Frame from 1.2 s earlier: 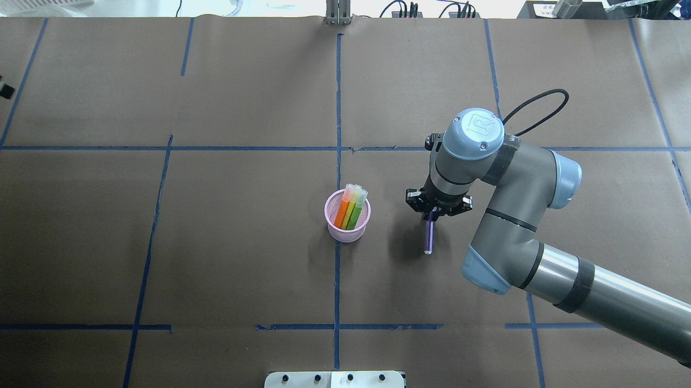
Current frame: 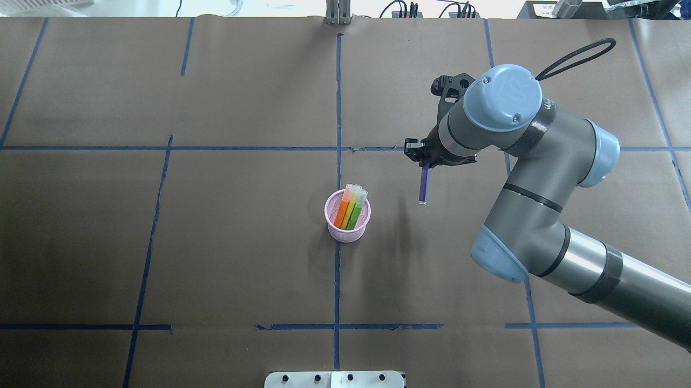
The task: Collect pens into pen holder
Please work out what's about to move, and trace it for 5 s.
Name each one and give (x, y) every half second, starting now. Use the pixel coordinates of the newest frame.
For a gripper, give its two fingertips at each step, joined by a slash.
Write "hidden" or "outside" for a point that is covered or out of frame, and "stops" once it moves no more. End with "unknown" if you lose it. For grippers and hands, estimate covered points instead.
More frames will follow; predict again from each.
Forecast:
purple pen: (424, 172) (388, 154) (371, 137) (361, 149) (352, 161) hidden (341, 196) hidden (338, 207) stops
robot's right gripper: (419, 163)/(427, 164) (385, 146)/(393, 146) (366, 129)/(375, 129) (353, 130)/(362, 130) (345, 149)/(354, 148) (338, 170)/(347, 169) (336, 184)/(344, 183) (323, 184)/(348, 181) (323, 155)/(371, 152) (398, 104)/(448, 104) (536, 66)/(581, 62)

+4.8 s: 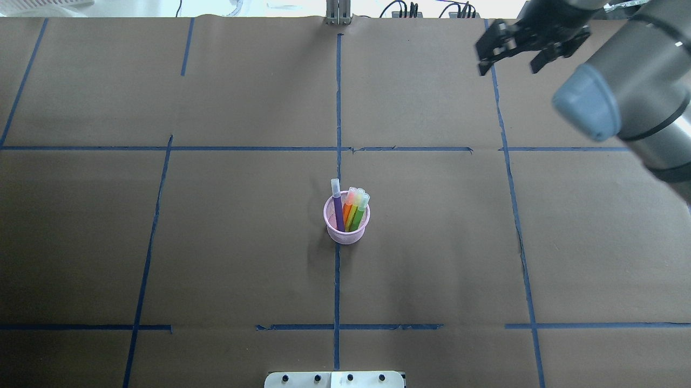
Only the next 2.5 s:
robot's right gripper: (487, 73)/(535, 70) (632, 67)/(672, 59) outside outside outside outside

